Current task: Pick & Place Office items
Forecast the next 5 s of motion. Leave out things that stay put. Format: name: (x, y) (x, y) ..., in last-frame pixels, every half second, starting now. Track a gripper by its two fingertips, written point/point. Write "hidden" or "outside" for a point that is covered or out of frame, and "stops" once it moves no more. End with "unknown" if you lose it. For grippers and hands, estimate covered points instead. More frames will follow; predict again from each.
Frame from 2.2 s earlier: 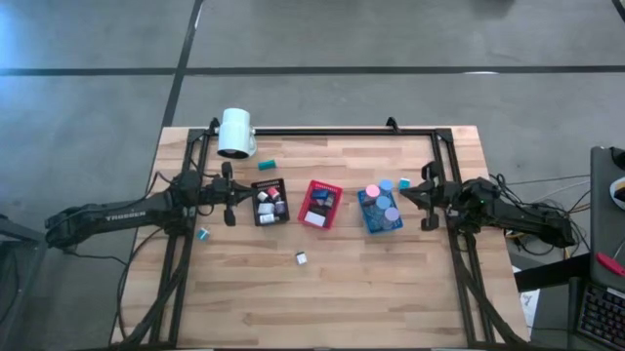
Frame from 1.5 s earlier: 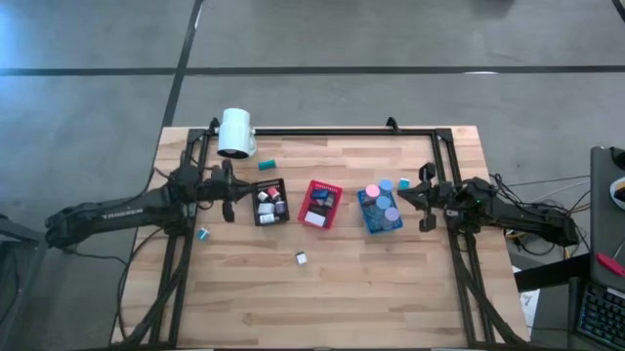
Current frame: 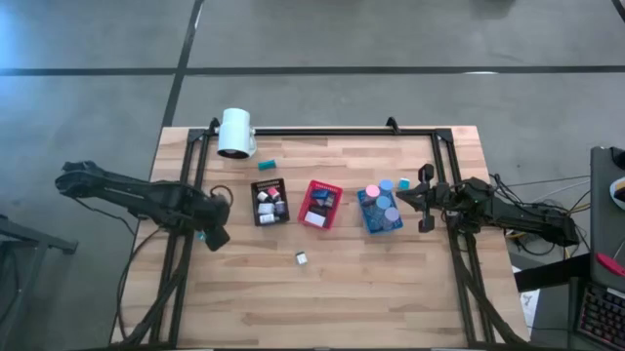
small light-blue sharpener: (202, 234) (202, 234) (202, 234) (201, 234) (200, 234) (199, 235) (202, 235) (227, 233) (253, 228) (249, 214) (249, 204)
robot's left gripper: (216, 224)/(221, 233) (212, 230)/(217, 242) (208, 228)/(213, 241) (208, 225)/(214, 239) (203, 228)/(206, 242) (199, 229)/(200, 244) (197, 230)/(198, 241) (224, 226)/(225, 238) (270, 220)/(267, 233) (256, 202)/(254, 216) (248, 197)/(248, 210)

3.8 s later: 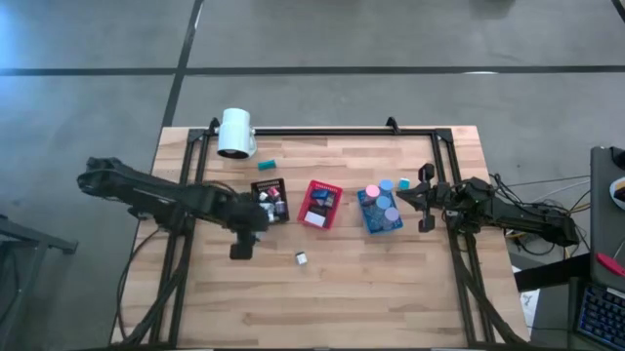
small light-blue sharpener: (255, 234) (251, 219) (247, 205) (253, 202) (259, 199) (265, 196) hidden hidden (267, 204) stops
robot's left gripper: (258, 226)/(257, 239) (262, 210)/(259, 224) (250, 197)/(250, 210) (247, 195)/(246, 208) (251, 173)/(255, 186) (269, 185)/(271, 197) (273, 198)/(275, 209) (274, 189)/(277, 209) (268, 180)/(268, 194) (261, 185)/(261, 186) (258, 191)/(258, 192)

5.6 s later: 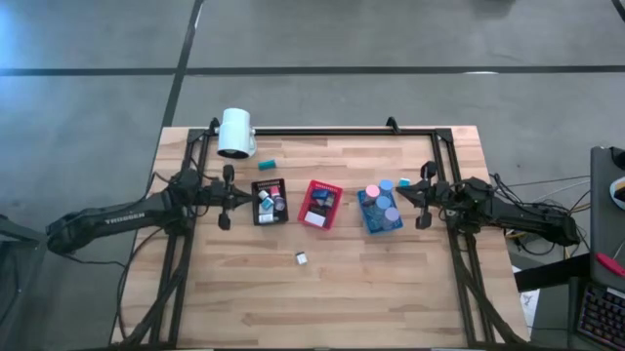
teal eraser: (267, 165) (267, 165) (267, 165) (267, 165) hidden hidden hidden hidden hidden (276, 152) (267, 165)
robot's left gripper: (257, 198)/(257, 199) (257, 197)/(257, 198) (256, 195)/(256, 195) (258, 168)/(258, 168) (266, 160)/(267, 161) (268, 157)/(270, 167) (270, 157)/(271, 166) (268, 162)/(269, 168) (273, 157)/(273, 160) (280, 145)/(280, 148) (274, 165)/(274, 168)
robot's right gripper: (396, 189)/(396, 189) (396, 185)/(396, 185) (383, 182)/(383, 181) (376, 184)/(376, 184) (376, 187)/(376, 186) stops

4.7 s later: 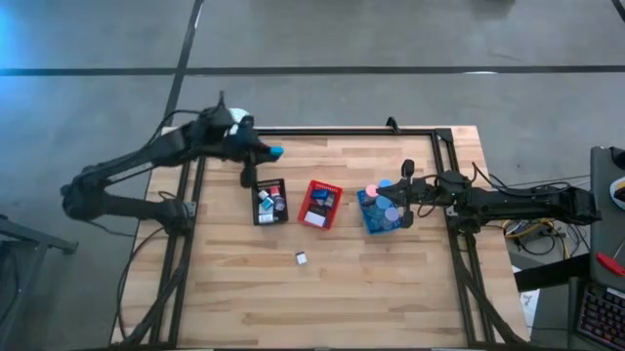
teal eraser: (276, 152) (263, 171) (262, 177) (263, 182) (264, 187) (273, 192) (286, 190) (298, 189) (303, 186) (304, 187) (305, 190)
robot's left gripper: (279, 151)/(279, 154) (270, 170)/(270, 174) (268, 182)/(267, 185) (268, 182)/(267, 186) (269, 187)/(269, 190) (278, 195)/(277, 198) (292, 189)/(291, 192) (304, 191)/(303, 194) (309, 187)/(309, 190) stops
robot's right gripper: (376, 191)/(376, 190) (376, 191)/(376, 190) (376, 190)/(376, 189) (372, 189)/(372, 189) (358, 201)/(358, 201) (333, 211)/(331, 198) (310, 204)/(312, 185) (305, 202)/(307, 182) (306, 204)/(308, 186) (307, 196)/(309, 177) (306, 197)/(308, 178)

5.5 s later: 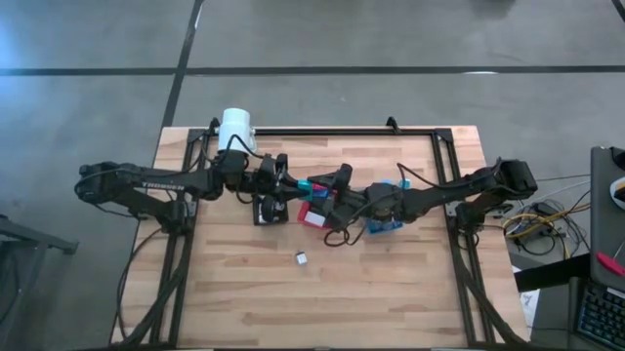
teal eraser: (305, 189) (303, 189) (303, 188) (302, 188) (303, 189) (308, 191) (326, 192) (358, 189) (378, 188) (381, 185) (383, 182)
robot's left gripper: (310, 189)/(309, 192) (310, 189)/(309, 193) (310, 190)/(309, 194) (311, 188)/(309, 196) (311, 185)/(308, 199) (293, 172)/(290, 190) (266, 178)/(265, 196) (253, 177)/(255, 194) (255, 189)/(255, 190) stops
robot's right gripper: (306, 196)/(308, 178) (305, 196)/(307, 181) (303, 194)/(305, 179) (303, 196)/(305, 181) (303, 196)/(305, 182) (307, 196)/(311, 180) (324, 201)/(328, 180) (356, 200)/(361, 178) (378, 199)/(383, 178) (389, 203)/(393, 183) (390, 202)/(394, 183)

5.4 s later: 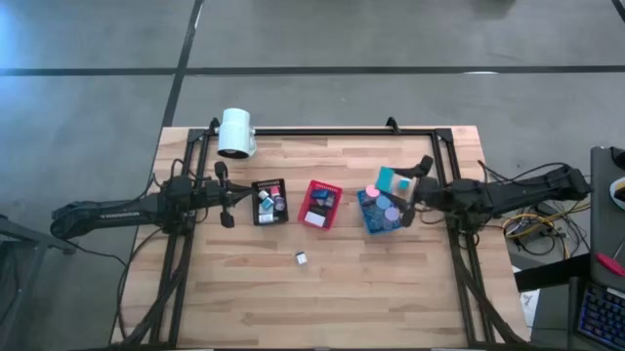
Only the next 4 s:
teal eraser: (385, 179) (353, 185) (325, 197) stops
robot's right gripper: (381, 190)/(388, 171) (353, 195)/(357, 176) (329, 207)/(330, 189) (326, 208)/(326, 191) (324, 208)/(325, 191) (324, 211)/(325, 195) (324, 210)/(325, 190) (337, 190)/(334, 169) (389, 179)/(388, 170)

